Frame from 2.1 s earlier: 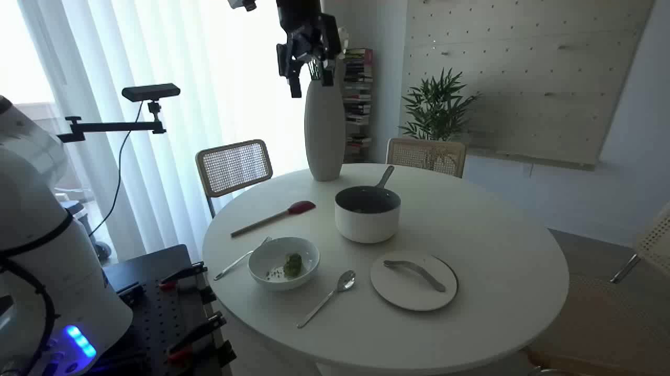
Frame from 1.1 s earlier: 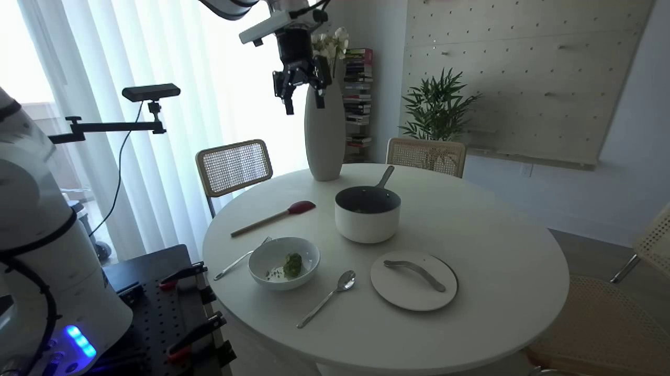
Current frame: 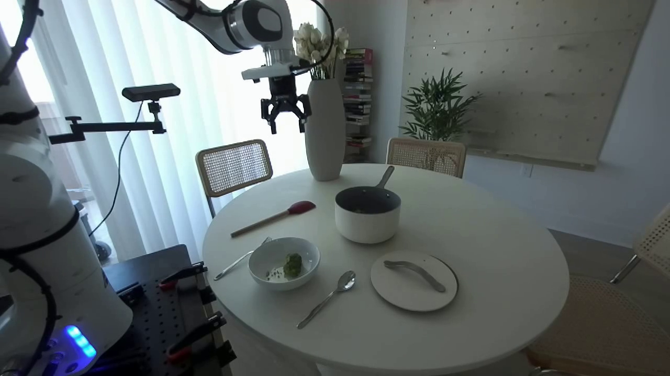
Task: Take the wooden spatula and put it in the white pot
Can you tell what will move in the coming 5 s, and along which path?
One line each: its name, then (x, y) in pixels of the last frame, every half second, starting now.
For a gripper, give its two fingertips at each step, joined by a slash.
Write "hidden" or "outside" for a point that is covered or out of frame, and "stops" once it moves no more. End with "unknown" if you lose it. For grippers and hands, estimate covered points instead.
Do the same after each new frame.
gripper: (302, 133)/(276, 134) (293, 146)/(270, 146) (256, 159)/(239, 157) (239, 178)/(229, 174) (264, 197)/(254, 191) (279, 207)/(267, 201) (276, 216)/(264, 209) (272, 224)/(260, 217) (269, 223)/(260, 218) stops

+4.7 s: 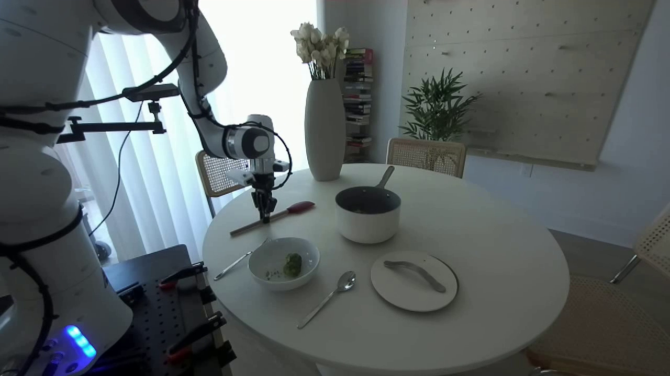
wooden spatula with red head: (275, 216) (276, 203) (267, 178) (257, 153) (261, 139) (303, 153) (338, 165) (352, 168) (353, 173) (352, 187) (358, 198)
gripper: (267, 221)/(265, 220) (269, 211)/(266, 210) (259, 176)/(256, 175) (235, 146)/(233, 146) (258, 141)/(254, 140) (302, 161)/(296, 159) (340, 169)/(333, 167) (352, 174)/(345, 172) (348, 173)/(342, 169) (352, 190)/(346, 186) (358, 199)/(352, 195)

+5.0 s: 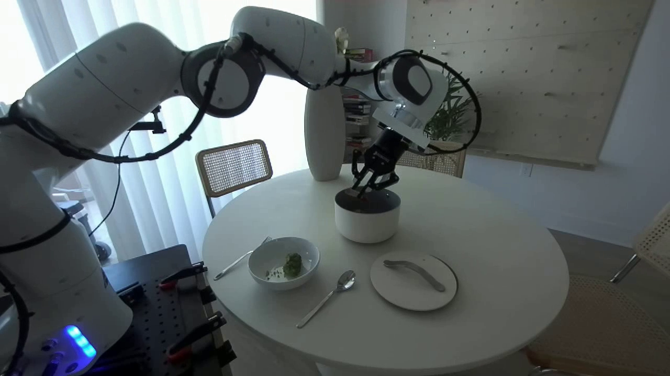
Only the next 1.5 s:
gripper: (358, 199)/(352, 195) (359, 203)/(352, 198) (373, 203)/(350, 188) (400, 190)/(367, 176)

